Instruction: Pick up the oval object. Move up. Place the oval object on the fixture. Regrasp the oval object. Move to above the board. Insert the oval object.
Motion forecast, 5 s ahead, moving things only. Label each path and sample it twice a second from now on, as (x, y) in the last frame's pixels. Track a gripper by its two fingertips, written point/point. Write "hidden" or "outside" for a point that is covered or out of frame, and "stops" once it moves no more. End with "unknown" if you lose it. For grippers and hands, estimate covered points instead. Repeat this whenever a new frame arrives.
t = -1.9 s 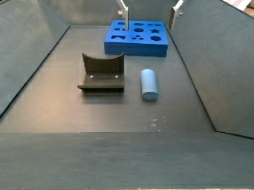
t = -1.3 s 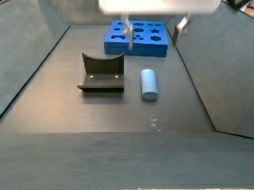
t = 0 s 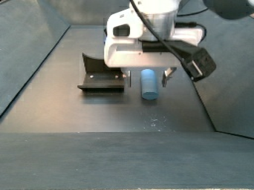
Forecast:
light blue oval peg: (149, 84) (149, 84) (151, 83) (151, 85) (151, 81) (152, 69) (155, 50) (151, 39) (141, 35) (131, 34) (118, 29)
gripper: (131, 86)/(161, 86) (136, 91)/(166, 92) (144, 90)/(157, 90) (142, 91)/(156, 92) (143, 90)/(156, 90) (145, 76)/(159, 76) (146, 58)/(162, 58) (149, 34)/(167, 35) (136, 39)/(153, 39) (122, 41)/(139, 40) (111, 41)/(128, 40)

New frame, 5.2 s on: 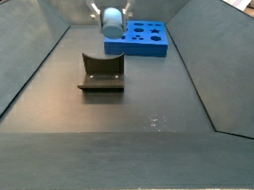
light blue oval peg: (112, 23) (102, 16) (101, 22) (102, 47) (102, 66) (102, 67) stops
gripper: (105, 31)/(121, 31) (93, 26)/(110, 25) (93, 28)/(109, 28) (96, 56)/(110, 55) (96, 76)/(109, 76) (86, 71)/(115, 71) (82, 53)/(114, 52) (80, 29)/(113, 26) (84, 6)/(116, 3) (84, 8)/(117, 4) (83, 9)/(117, 5)

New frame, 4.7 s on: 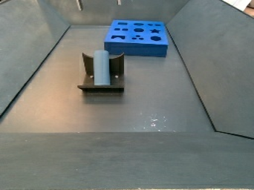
light blue oval peg: (102, 68) (102, 68) (102, 68) (102, 68) (102, 68) (102, 68) (102, 68) (102, 68) (103, 68) (106, 54) (108, 35)
gripper: (83, 9)/(117, 4) (83, 8)/(118, 5) (83, 6)/(119, 5) (83, 5)/(119, 3) (83, 6)/(119, 2) (88, 31)/(121, 28) (90, 51)/(120, 49) (90, 65)/(119, 63) (96, 65)/(113, 63) (100, 50)/(114, 49) (102, 29)/(116, 28)

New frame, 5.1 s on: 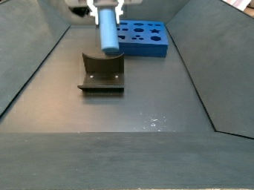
light blue oval peg: (109, 31) (110, 5) hidden hidden hidden hidden hidden hidden (137, 0) (138, 1) (138, 4)
gripper: (102, 26)/(116, 25) outside outside outside outside outside outside outside outside outside outside

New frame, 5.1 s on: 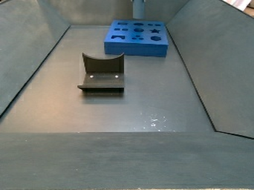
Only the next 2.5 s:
light blue oval peg: (139, 5) (140, 9) (140, 12) (138, 16) (137, 19) (140, 22)
gripper: outside/(143, 0) (134, 5)/(143, 5) (135, 8)/(144, 8) (133, 10)/(142, 10) (132, 15)/(141, 16) (137, 19)/(145, 20)

